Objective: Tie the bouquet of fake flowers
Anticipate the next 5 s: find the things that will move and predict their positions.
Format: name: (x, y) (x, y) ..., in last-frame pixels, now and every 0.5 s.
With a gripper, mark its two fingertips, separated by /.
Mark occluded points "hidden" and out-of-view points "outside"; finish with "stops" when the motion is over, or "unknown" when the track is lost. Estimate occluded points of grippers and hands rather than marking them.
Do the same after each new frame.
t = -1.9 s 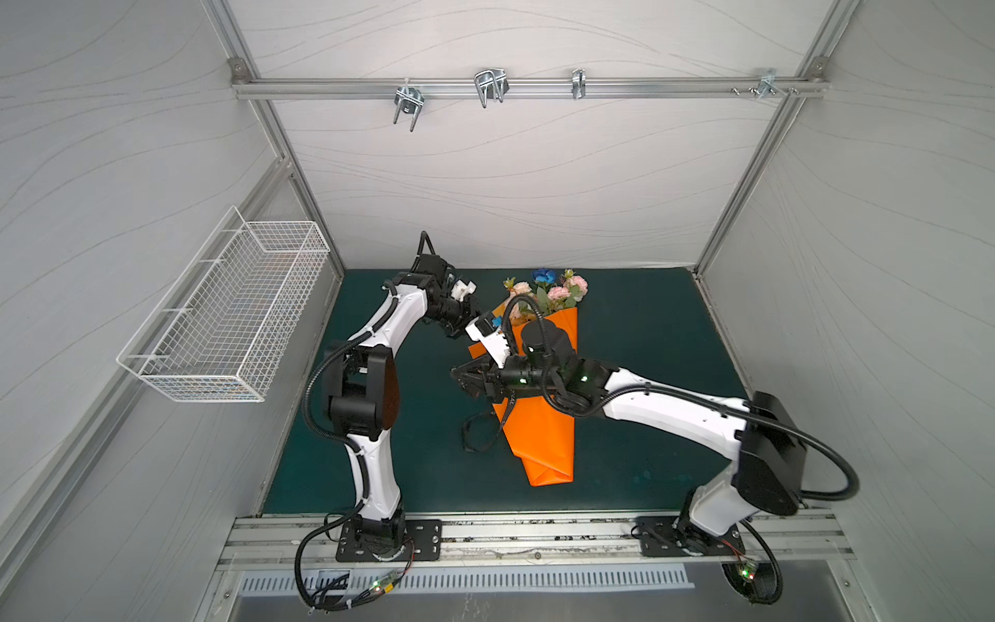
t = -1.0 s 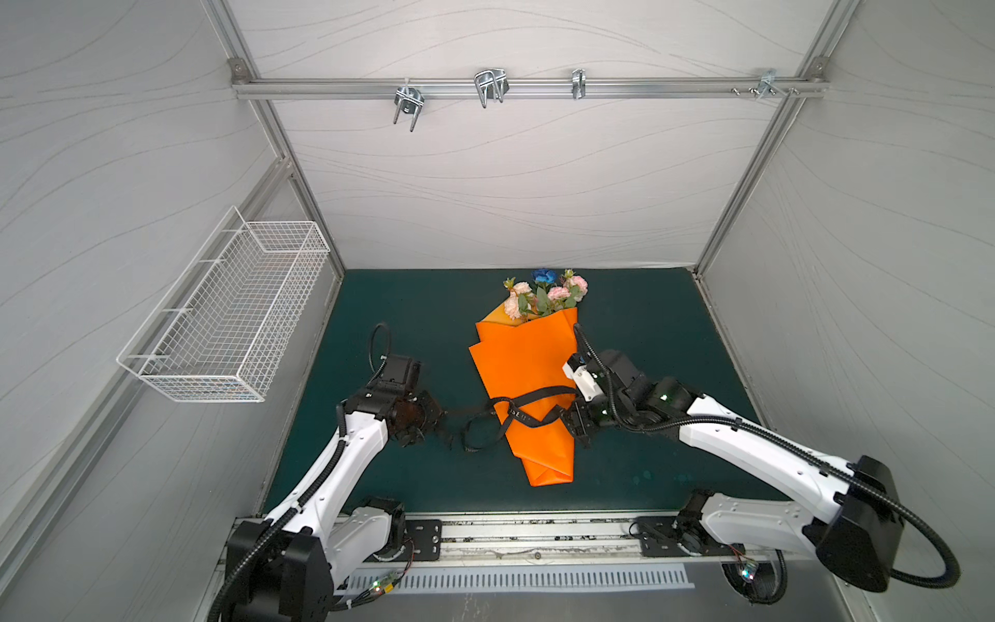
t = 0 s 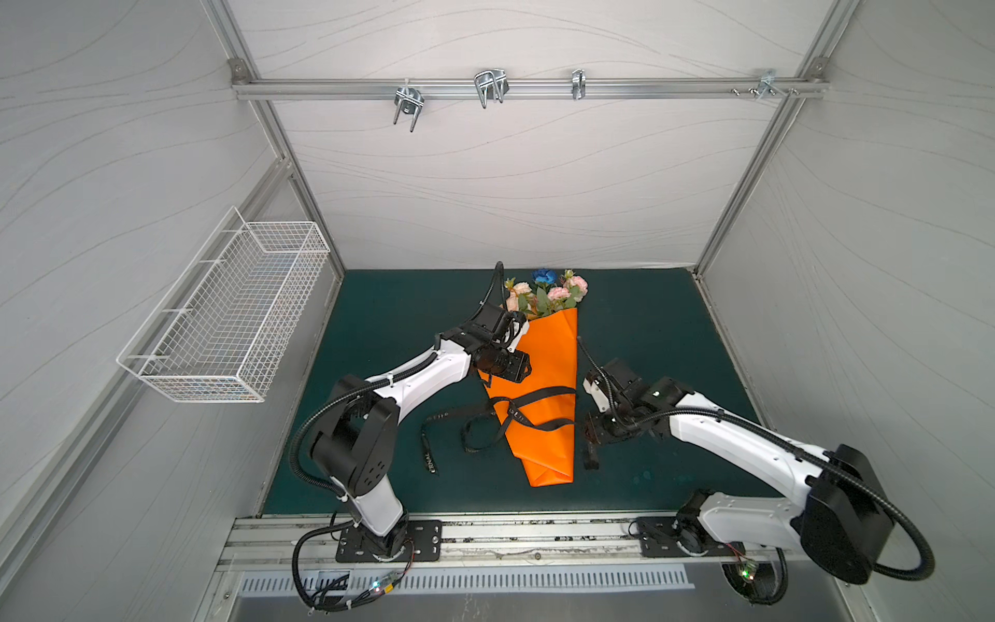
robot's left gripper: (516, 366)/(531, 371) (528, 389)/(541, 399) (521, 393)/(534, 404) (528, 402)/(528, 402) (531, 388)/(538, 394) (516, 404)/(527, 415) (519, 408)/(525, 416) (524, 412)/(524, 412) (531, 390)/(531, 390) stops
robot's right gripper: (585, 436)/(599, 433) (592, 468)/(611, 469) (586, 470)/(603, 471) (593, 458)/(594, 458) (585, 436)/(586, 436) (583, 439)/(584, 440) (582, 438)/(583, 438) (578, 433)/(579, 433) (559, 411)/(560, 411) (541, 402)/(542, 403) (532, 392)/(532, 392)

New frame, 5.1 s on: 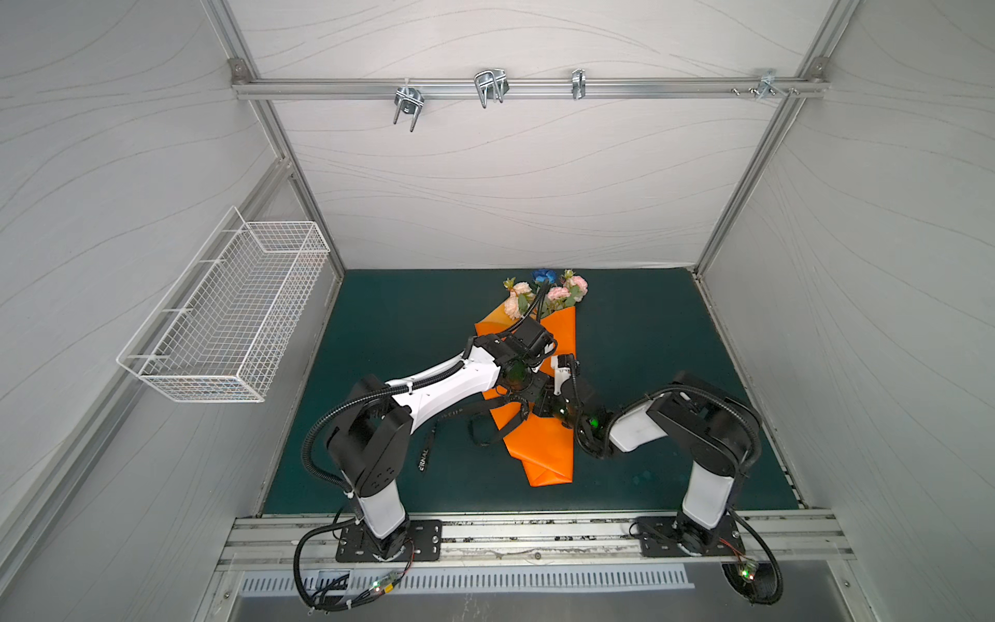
robot's left gripper: (533, 388)/(533, 388) (522, 389)/(528, 391) (501, 368)/(523, 369) (492, 370)/(509, 365) (495, 370)/(510, 365) (502, 367)/(511, 363) (503, 376)/(507, 374) (502, 372)/(502, 372) (503, 368)/(503, 368) (495, 377)/(506, 374) (504, 369)/(520, 380)
robot's right gripper: (529, 388)/(530, 388) (516, 374)/(517, 374) (513, 369)/(514, 369) (512, 366)/(513, 366) (505, 367)/(506, 367) (504, 367)/(504, 367) (502, 367)/(503, 367) (503, 371)/(508, 370) (512, 384)/(516, 383) (522, 392)/(523, 392) (532, 395)/(533, 396)

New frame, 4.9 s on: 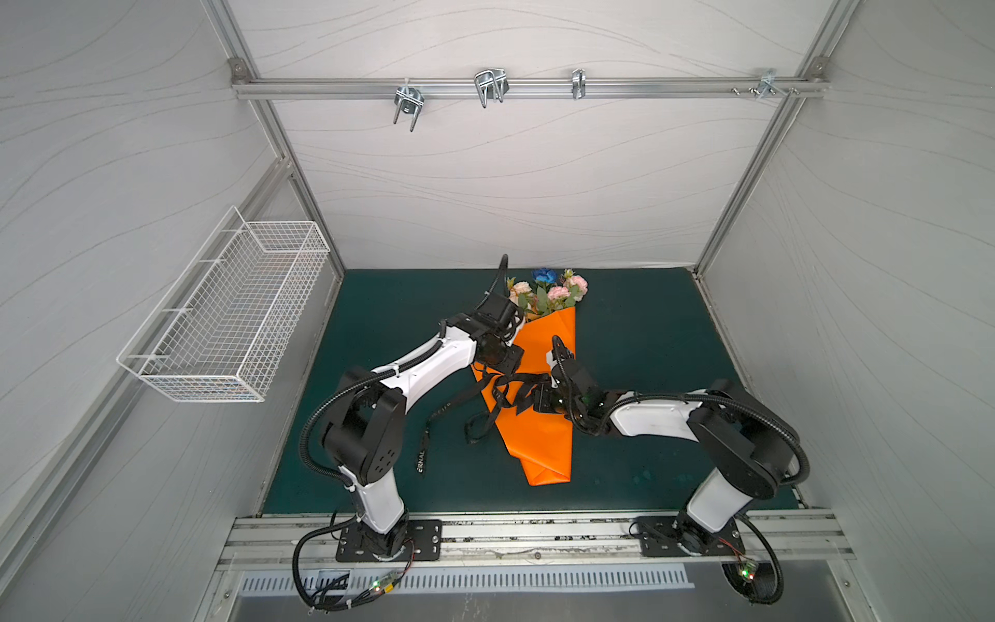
black ribbon: (496, 404) (497, 404) (497, 404) (496, 411) (498, 415) (507, 411) (516, 406) (521, 404) stops
robot's left gripper: (500, 358)/(518, 366) (497, 376)/(509, 386) (505, 382)/(505, 382) (513, 384)/(513, 384) (514, 396)/(514, 396) (514, 399)/(514, 399) (523, 396)/(523, 396) (535, 413)/(535, 413) (532, 420)/(532, 420) stops
robot's right gripper: (532, 393)/(533, 393) (530, 400)/(531, 400) (531, 404)/(531, 404) (517, 383)/(518, 383) (523, 385)/(531, 386) (530, 402)/(539, 404) (571, 387)/(579, 390) (567, 353)/(575, 355) (535, 374)/(545, 375) (533, 384)/(547, 385) (529, 387)/(538, 388)

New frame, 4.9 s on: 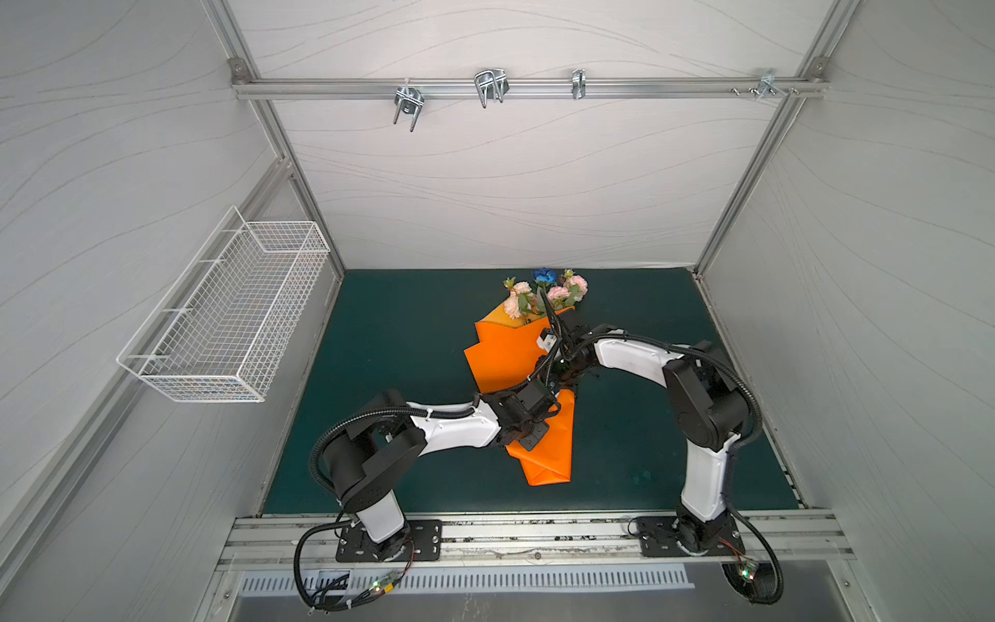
black ribbon: (527, 404) (524, 403) (521, 400) (520, 402) (521, 398) (525, 390) (529, 381) (530, 392) (532, 395) (535, 395) (541, 404)
robot's left gripper: (531, 421)/(531, 422) (518, 412)/(534, 425) (450, 398)/(474, 395) (444, 433)/(466, 409) (453, 407)/(457, 400) (431, 371)/(431, 371) (408, 373)/(408, 372) (396, 391)/(396, 391) (390, 399)/(390, 399) (371, 402)/(371, 402) (352, 416)/(352, 415)
robot's right gripper: (529, 386)/(541, 387) (527, 380)/(528, 380) (534, 366)/(535, 366) (534, 372)/(535, 373) (535, 375)/(536, 375) (572, 338)/(572, 338) (611, 354)/(612, 355) (641, 385)/(642, 385) (669, 394)/(669, 395) (692, 383)/(693, 384) (728, 402)/(729, 403)

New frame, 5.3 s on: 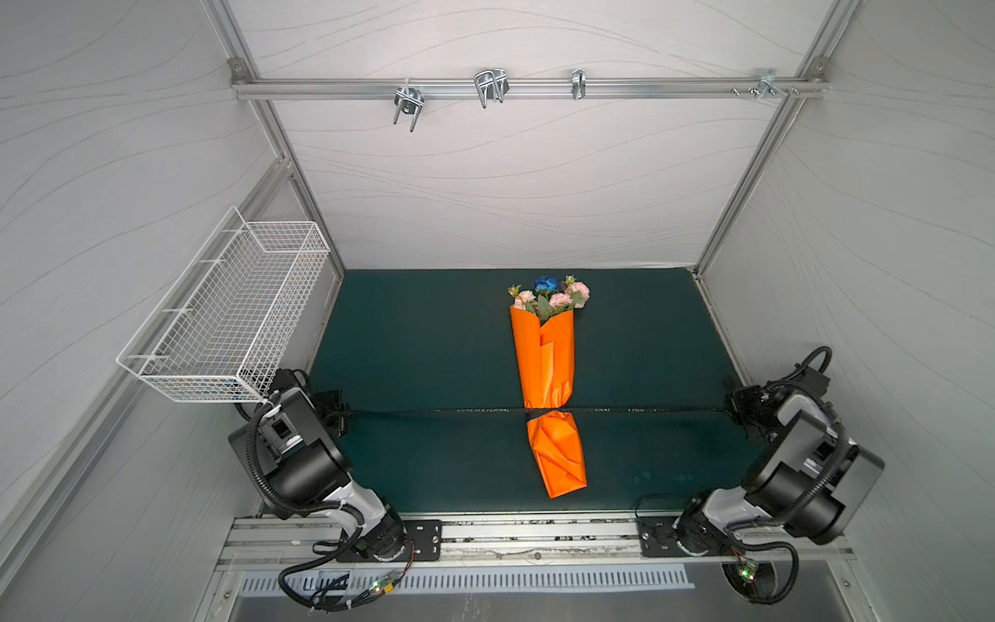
orange-wrapped flower bouquet: (549, 379) (544, 379) (544, 379) (544, 379) (545, 379) (546, 374) (547, 359) (546, 347) stops
black ribbon: (544, 411) (539, 409) (536, 409) (536, 409) (537, 408) (540, 400) (542, 387) (541, 376) stops
robot's left gripper: (348, 415)/(348, 415) (377, 392)/(382, 365) (447, 417)/(463, 389) (471, 421)/(490, 391) (493, 401)/(508, 375) (489, 374)/(493, 367) (471, 374)/(471, 373) (471, 362)/(477, 354) (468, 362)/(481, 353) (436, 341)/(449, 349) (444, 361)/(455, 372)
robot's right gripper: (726, 407)/(727, 408) (705, 375)/(718, 395) (637, 390)/(661, 407) (618, 391)/(652, 405) (632, 387)/(653, 397) (642, 377)/(643, 377) (658, 384)/(658, 384) (644, 364)/(645, 364) (622, 351)/(638, 358) (623, 351)/(646, 359) (645, 341)/(679, 358)

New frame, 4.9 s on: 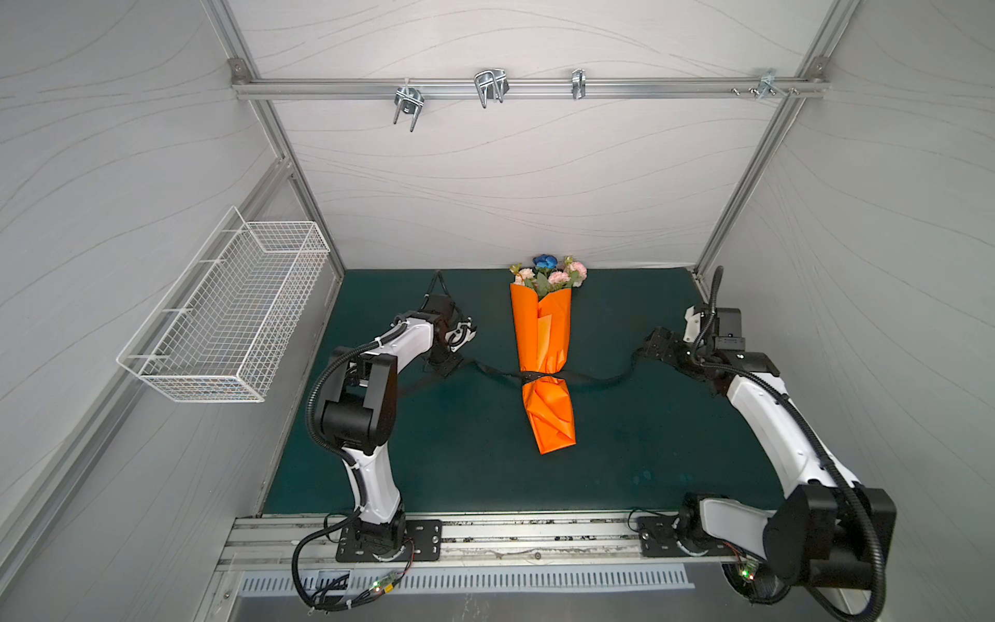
black ribbon: (541, 376) (541, 376) (541, 375) (541, 373) (538, 369) (535, 365) (527, 362) (516, 364) (515, 369) stops
robot's left gripper: (443, 361)/(454, 372) (452, 361)/(456, 365) (476, 347)/(476, 347) (495, 339)/(495, 339) (506, 342)/(506, 342) (516, 339)/(516, 339) (524, 349)/(524, 350) (530, 358)/(530, 358) (532, 373)/(532, 373) (526, 348)/(527, 348) (519, 343)/(519, 343)
robot's right gripper: (642, 342)/(676, 358) (657, 340)/(692, 359) (644, 356)/(676, 371) (633, 340)/(663, 353) (633, 352)/(642, 356) (614, 317)/(615, 317) (516, 292)/(517, 292) (471, 330)/(471, 330) (480, 354)/(488, 352) (565, 318)/(583, 322) (500, 413)/(515, 393)

